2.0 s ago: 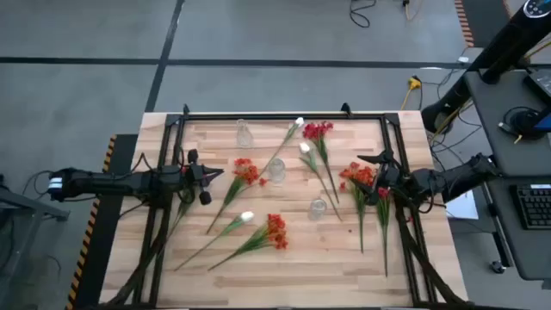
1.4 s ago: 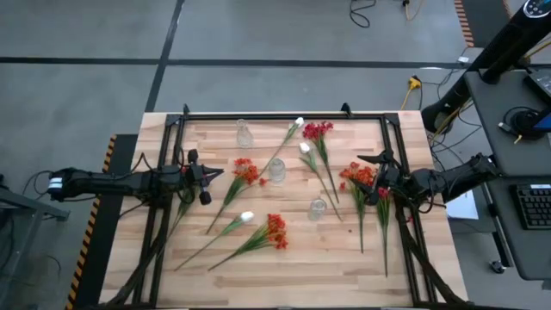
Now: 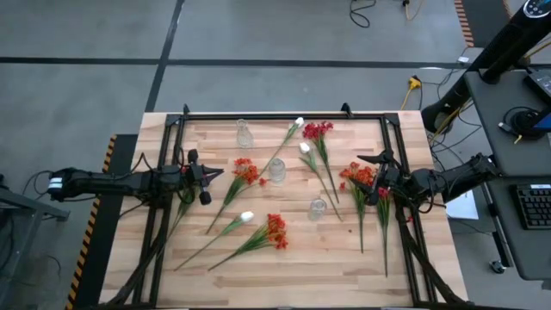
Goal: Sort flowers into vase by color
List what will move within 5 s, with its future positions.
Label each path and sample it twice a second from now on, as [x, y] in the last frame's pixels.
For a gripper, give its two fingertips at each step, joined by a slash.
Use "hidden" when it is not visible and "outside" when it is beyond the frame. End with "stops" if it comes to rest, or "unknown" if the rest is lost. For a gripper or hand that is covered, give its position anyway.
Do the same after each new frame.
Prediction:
robot's left gripper: [224, 171]/[224, 171] [224, 171]/[224, 171] [225, 170]/[225, 170] [226, 162]/[226, 162] [243, 186]/[243, 186] [222, 219]/[222, 219] [216, 234]/[217, 236] [217, 229]/[221, 237] [223, 229]/[227, 236] [226, 233]/[226, 233] [228, 231]/[228, 231]

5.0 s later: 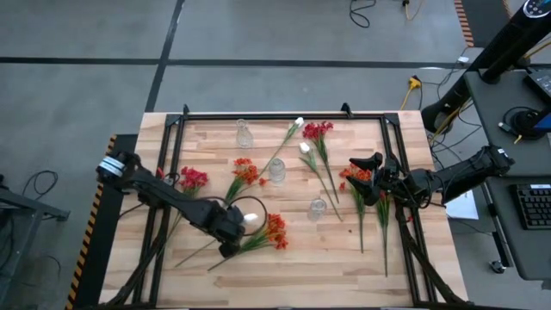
white tulip: [223, 235] [232, 211] [240, 186] [264, 151] [273, 135] [275, 134] [279, 136] stops
robot's left gripper: [228, 231]/[228, 231] [253, 207]/[253, 207] [266, 168]/[266, 168] [279, 140]/[279, 140] [274, 131]/[274, 131] [277, 133]/[277, 133] [281, 135]/[281, 136] [281, 135]/[281, 137] [280, 135]/[281, 143] [259, 145]/[260, 156] [223, 176]/[228, 186]

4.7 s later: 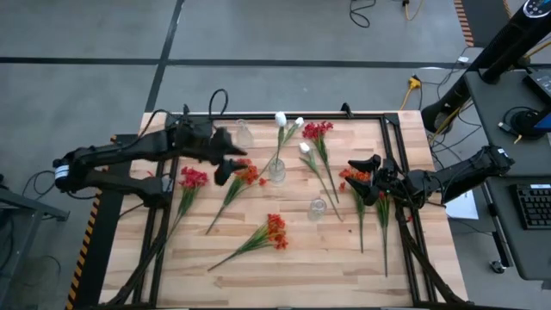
red flower sprig: [186, 199] [186, 199] [186, 199] [186, 199] [186, 199] [187, 200] [189, 200] [201, 187] [220, 156] [218, 121] [216, 89]
robot's left gripper: [243, 160]/[244, 170] [223, 188]/[228, 197] [192, 196]/[201, 204] [180, 203]/[190, 210] [180, 203]/[189, 209] [182, 206]/[188, 210] [187, 207]/[188, 207] [200, 201]/[200, 201] [218, 159]/[218, 159] [222, 139]/[222, 139] [227, 104]/[227, 104]

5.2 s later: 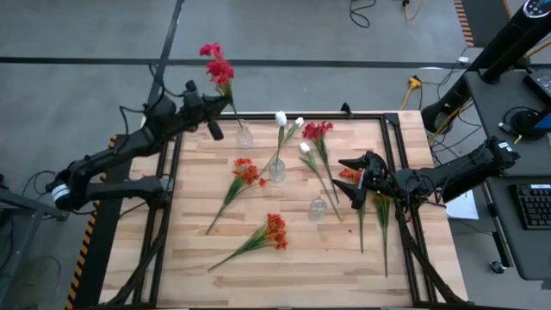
red flower sprig: [222, 76] [232, 72] [228, 70] [232, 72] [234, 74] [234, 77] [244, 100] stops
robot's left gripper: [233, 96]/[233, 96] [237, 91]/[237, 91] [235, 89]/[235, 89] [238, 91]/[238, 91] [238, 92]/[239, 94] [238, 96]/[239, 97] [235, 102]/[239, 108] [223, 114]/[228, 121] [221, 148]/[225, 157] [228, 169]/[231, 178] [227, 174]/[230, 183]
robot's right gripper: [331, 180]/[337, 162] [331, 180]/[337, 162] [331, 180]/[337, 162] [331, 180]/[337, 162] [331, 180]/[337, 162] [331, 180]/[337, 162] [331, 180]/[337, 162] [331, 180]/[337, 164] [329, 173]/[341, 161] [336, 186]/[352, 176] [347, 209]/[366, 202]

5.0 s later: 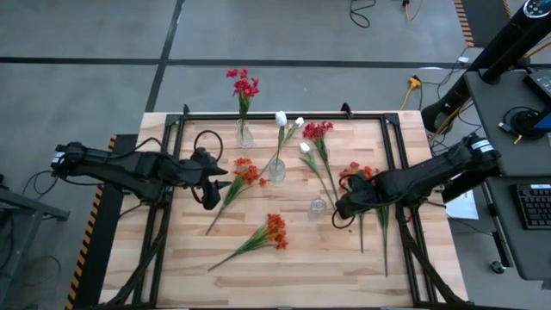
orange flower sprig: [358, 195] [358, 195] [358, 195] [357, 195] [353, 195] [351, 188] [343, 165] [336, 165] [331, 171] [337, 173] [336, 177]
robot's left gripper: [227, 174]/[230, 183] [224, 174]/[227, 183] [225, 174]/[228, 183] [228, 175]/[231, 184] [235, 181]/[237, 190] [239, 199]/[240, 208] [241, 220]/[239, 230] [249, 226]/[247, 236] [255, 229]/[253, 239] [258, 224]/[258, 235] [259, 222]/[258, 233]
robot's right gripper: [347, 209]/[366, 202] [353, 213]/[372, 206] [352, 212]/[370, 205] [353, 212]/[363, 208] [360, 209]/[360, 209] [358, 202]/[358, 202] [348, 184]/[348, 184] [327, 177]/[327, 176] [323, 184]/[323, 183] [326, 187]/[326, 187] [324, 189]/[324, 188]

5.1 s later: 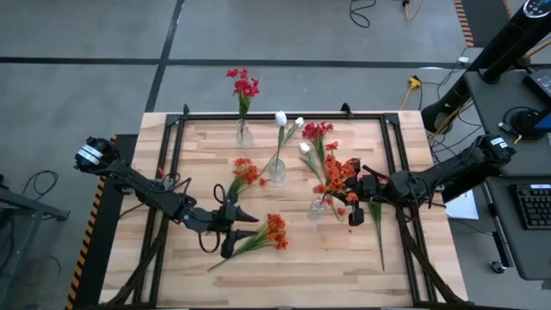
orange flower sprig: [335, 177] [333, 174] [325, 181] stops
orange flower sprig: [237, 187] [237, 187] [237, 187] [237, 187] [237, 187] [237, 187] [239, 187] [242, 186] [246, 187] [251, 191] [256, 201]
robot's left gripper: [259, 222]/[258, 233] [259, 222]/[258, 233] [257, 219]/[257, 230] [252, 216]/[252, 226] [225, 201]/[230, 209] [224, 198]/[229, 205] [224, 205]/[227, 207] [222, 203]/[222, 203] [226, 200]/[226, 200] [234, 201]/[234, 201] [240, 212]/[240, 212]
robot's right gripper: [324, 189]/[324, 188] [322, 190]/[322, 185] [321, 193]/[322, 182] [322, 196]/[326, 182] [332, 193]/[337, 181] [340, 198]/[345, 186] [342, 204]/[346, 193] [345, 213]/[349, 202] [348, 220]/[351, 208] [347, 219]/[350, 206] [340, 220]/[342, 205]

